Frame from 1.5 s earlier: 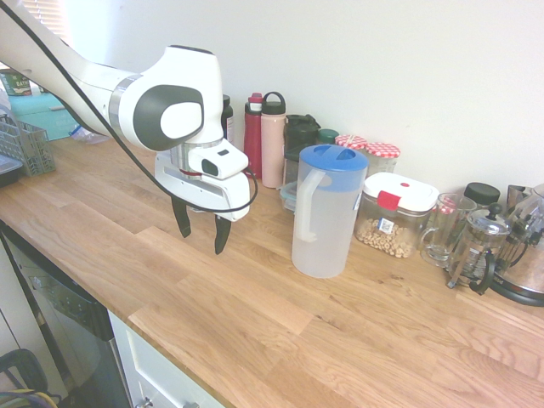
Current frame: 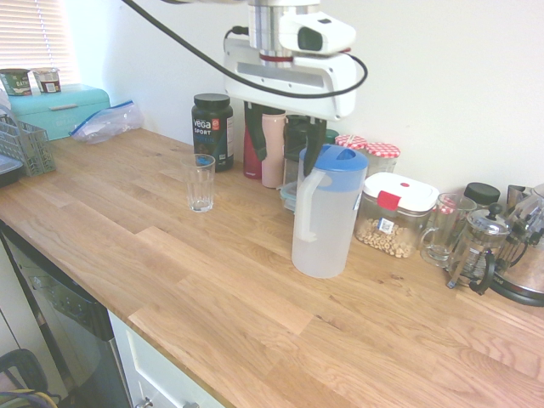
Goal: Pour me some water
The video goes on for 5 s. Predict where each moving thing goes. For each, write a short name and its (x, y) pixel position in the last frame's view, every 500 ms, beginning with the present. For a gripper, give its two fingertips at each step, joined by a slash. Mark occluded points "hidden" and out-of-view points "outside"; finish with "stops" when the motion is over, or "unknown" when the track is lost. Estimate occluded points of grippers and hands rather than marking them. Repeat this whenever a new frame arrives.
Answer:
translucent pitcher with blue lid: (327, 210) (327, 210) (327, 210) (327, 210) (326, 211) (320, 197) (279, 151) (232, 150) (221, 158) (219, 167) (217, 176)
gripper: (302, 169)/(261, 155) (327, 198)/(287, 183) (330, 201)/(291, 187) (322, 204)/(299, 195) (314, 202)/(306, 199) (309, 191)/(305, 189) (264, 131)/(260, 130) (229, 123)/(225, 123) (217, 131)/(213, 132) (208, 137)/(204, 139) (217, 135)/(213, 137)

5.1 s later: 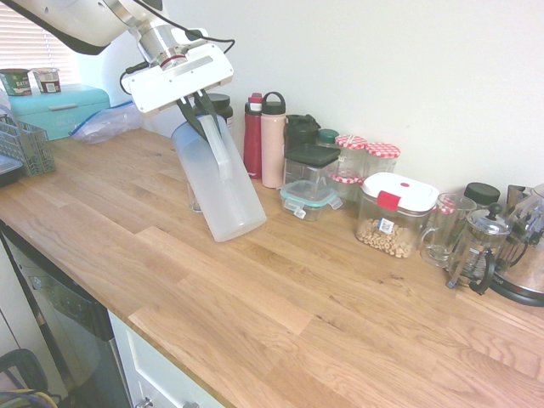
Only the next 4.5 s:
translucent pitcher with blue lid: (217, 177) (220, 176) (220, 175) (223, 167) (253, 151) (289, 171) (306, 193) (305, 209) (303, 213) (303, 213)
gripper: (215, 134)/(212, 135) (216, 131)/(213, 133) (217, 131)/(214, 133) (216, 129)/(212, 131) (259, 116)/(255, 117) (282, 155)/(278, 155) (300, 185)/(296, 184) (293, 202)/(289, 201) (296, 206)/(286, 203) (276, 195)/(252, 187)

